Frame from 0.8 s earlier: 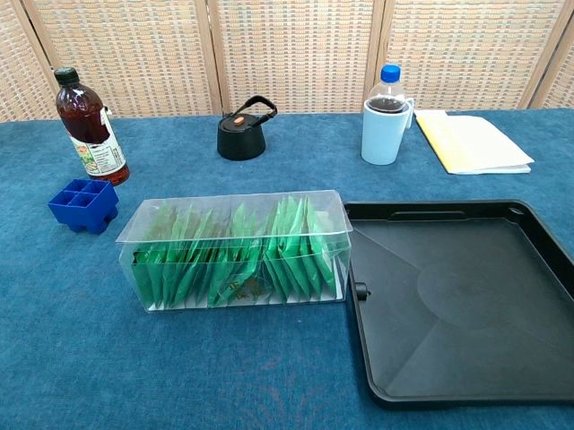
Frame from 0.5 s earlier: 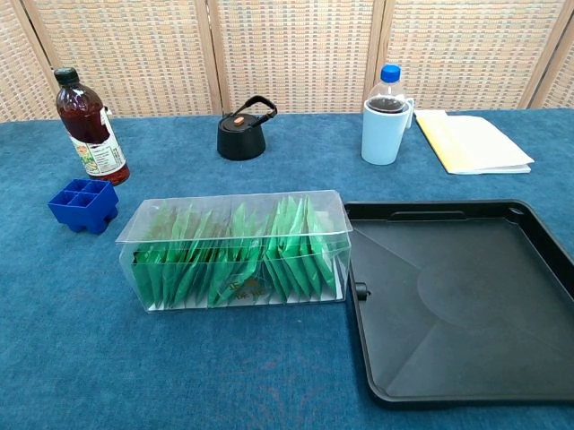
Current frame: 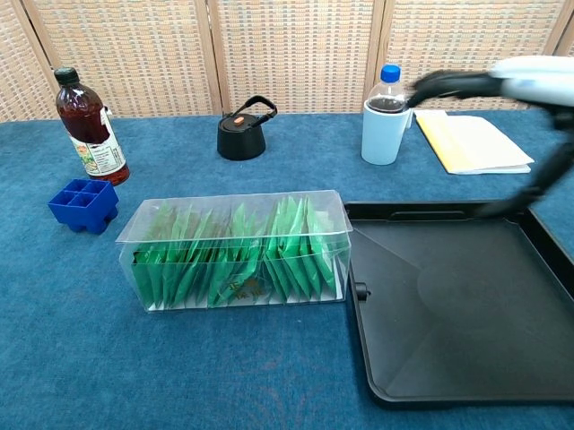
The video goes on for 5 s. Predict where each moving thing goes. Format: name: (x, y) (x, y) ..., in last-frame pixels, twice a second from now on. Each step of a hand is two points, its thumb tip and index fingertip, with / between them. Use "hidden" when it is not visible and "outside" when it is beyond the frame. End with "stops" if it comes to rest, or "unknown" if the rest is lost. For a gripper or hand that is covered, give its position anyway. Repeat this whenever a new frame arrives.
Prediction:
clear hinged box lid: (237, 216) (237, 216) (237, 216) (237, 195) (233, 166) (235, 163) (238, 170) stops
right robot hand: (476, 214)/(408, 104) (293, 264)/(233, 178) (257, 246)/(216, 178) (257, 211)/(236, 193) (255, 157)/(238, 138) (251, 136)/(237, 117) (244, 169)/(226, 150) (255, 232)/(230, 215) (279, 248)/(252, 231) (285, 246)/(260, 230) (284, 244)/(259, 229)

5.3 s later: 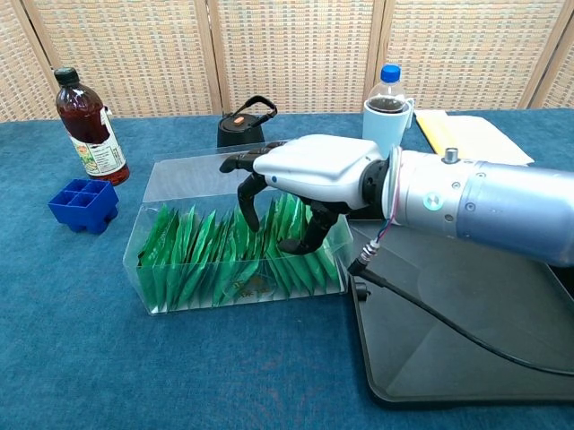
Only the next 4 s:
green tea packet: (279, 245) (278, 246) (276, 247) (274, 241) (287, 196) (328, 109) (468, 159) (484, 306) (482, 317)
right robot hand: (279, 245)/(256, 229) (277, 243)/(268, 237) (274, 244)/(268, 240) (269, 236)/(264, 233) (287, 186)/(282, 182) (342, 89)/(336, 83) (502, 135)/(497, 131) (565, 204)/(482, 91) outside

